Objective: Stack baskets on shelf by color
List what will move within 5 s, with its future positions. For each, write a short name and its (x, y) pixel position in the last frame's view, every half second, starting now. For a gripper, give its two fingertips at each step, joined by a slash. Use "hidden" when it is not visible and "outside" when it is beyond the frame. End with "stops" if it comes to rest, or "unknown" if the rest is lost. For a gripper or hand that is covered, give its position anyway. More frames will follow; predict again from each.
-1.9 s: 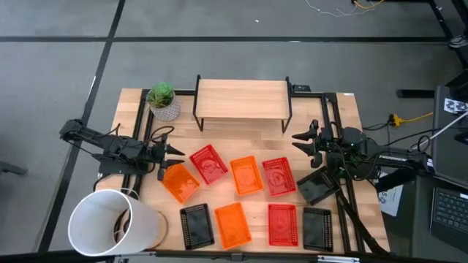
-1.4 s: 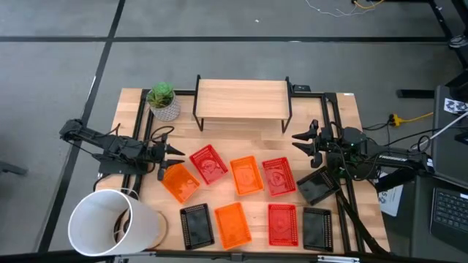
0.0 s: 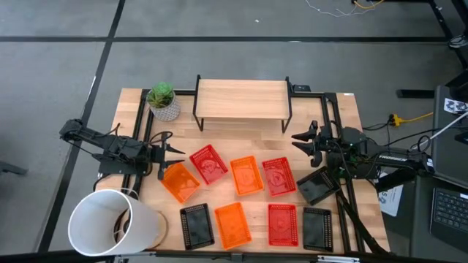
black plastic basket: (318, 186) (318, 186) (318, 186) (318, 186) (318, 186) (318, 186) (318, 186) (318, 186) (317, 183) (314, 178) (308, 170)
robot's left gripper: (186, 154)/(185, 160) (184, 149)/(183, 155) (177, 139)/(176, 145) (179, 142)/(177, 147) (183, 152)/(181, 157) stops
robot's right gripper: (292, 143)/(292, 137) (291, 139)/(292, 134) (307, 158)/(302, 153) (324, 177)/(316, 172) (315, 173)/(309, 167) (301, 175)/(299, 168) (304, 186)/(307, 181) (301, 196)/(305, 190) (302, 196)/(306, 191) (305, 193)/(305, 193) (308, 183)/(308, 183)

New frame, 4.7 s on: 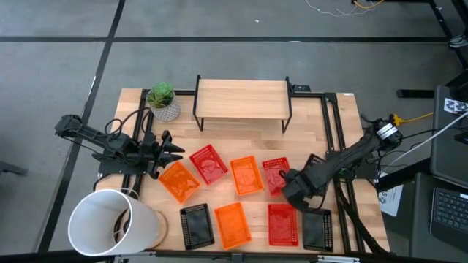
black plastic basket: (313, 175) (304, 166) (276, 114) (276, 99) stops
robot's left gripper: (184, 151)/(183, 157) (185, 152)/(183, 157) (185, 152)/(183, 157) (186, 154)/(185, 159) (186, 154)/(185, 159) (186, 154)/(185, 159) (186, 154)/(185, 159) (187, 153)/(185, 159) (189, 156)/(190, 161) (191, 188)/(193, 192) (197, 195)/(200, 199)
robot's right gripper: (308, 191)/(308, 191) (299, 186)/(299, 186) (277, 133)/(277, 133) (275, 110)/(275, 110) (274, 113)/(274, 113) (272, 114)/(273, 110) (268, 113)/(269, 108) (271, 113)/(272, 108) (286, 134)/(286, 129) (296, 129)/(298, 124) (297, 131)/(298, 126)

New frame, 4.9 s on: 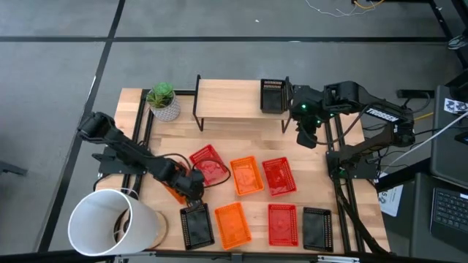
orange plastic basket: (180, 183) (179, 176) (178, 174) (178, 171) (187, 156) (201, 119) (210, 97) stops
robot's left gripper: (196, 194)/(198, 198) (191, 183)/(194, 188) (188, 184)/(191, 189) (184, 186)/(184, 186) (199, 173)/(199, 173) (208, 122)/(208, 122) (215, 110)/(215, 110) (215, 110)/(215, 110) (215, 108)/(215, 112) (215, 100)/(216, 105) (220, 138)/(220, 143)

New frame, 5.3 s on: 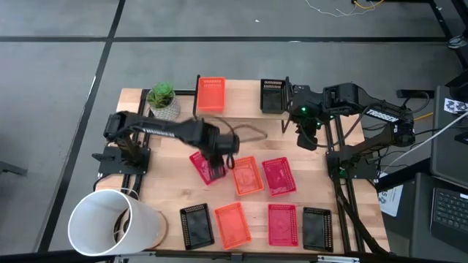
red plastic basket: (208, 164) (208, 164) (209, 163) (219, 168) (239, 117) (244, 95) stops
robot's left gripper: (219, 159)/(220, 163) (217, 173)/(219, 177) (217, 178)/(219, 182) (220, 183)/(220, 183) (242, 133)/(242, 133) (245, 109)/(245, 109) (245, 109)/(245, 109) (243, 108)/(243, 111) (245, 105)/(245, 109) (245, 102)/(245, 106) (226, 128)/(226, 132)

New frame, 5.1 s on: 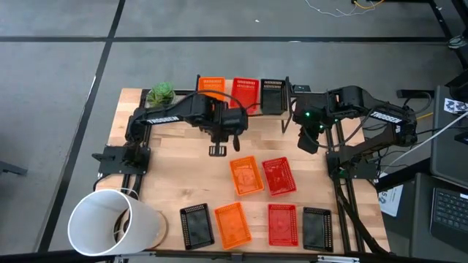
red plastic basket: (279, 176) (279, 176) (279, 176) (279, 176) (279, 176) (279, 176) (279, 176) (280, 171) (264, 123) (250, 84) (248, 85)
robot's left gripper: (226, 132)/(225, 136) (211, 145)/(210, 149) (195, 160)/(193, 163) (202, 162)/(201, 165) stops
robot's right gripper: (299, 137)/(301, 132) (306, 157)/(307, 151) (304, 176)/(304, 171) (296, 178)/(296, 173) (288, 178)/(289, 173) (291, 195)/(290, 189) (290, 194)/(289, 189) (289, 187)/(289, 186) (271, 143)/(271, 143) (256, 104)/(256, 104) (253, 103)/(253, 103)

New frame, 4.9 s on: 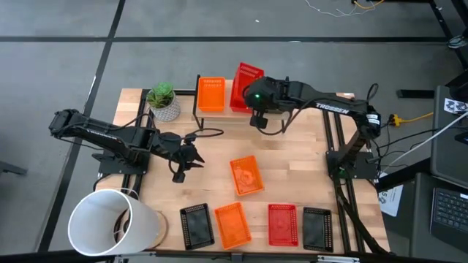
red plastic basket: (248, 83) (248, 91) stops
black plastic basket: (317, 229) (317, 229) (317, 229) (317, 229) (317, 229) (317, 227) (315, 213) (312, 199) (277, 134) (275, 88) (277, 83)
robot's right gripper: (253, 103)/(253, 103) (255, 105)/(255, 103) (256, 106)/(258, 100) (285, 162)/(285, 156) (312, 202)/(313, 195) (319, 213)/(320, 207) (315, 208)/(315, 207) (316, 186)/(316, 186) (295, 121)/(295, 121) (288, 69)/(288, 69) (286, 67)/(286, 67)

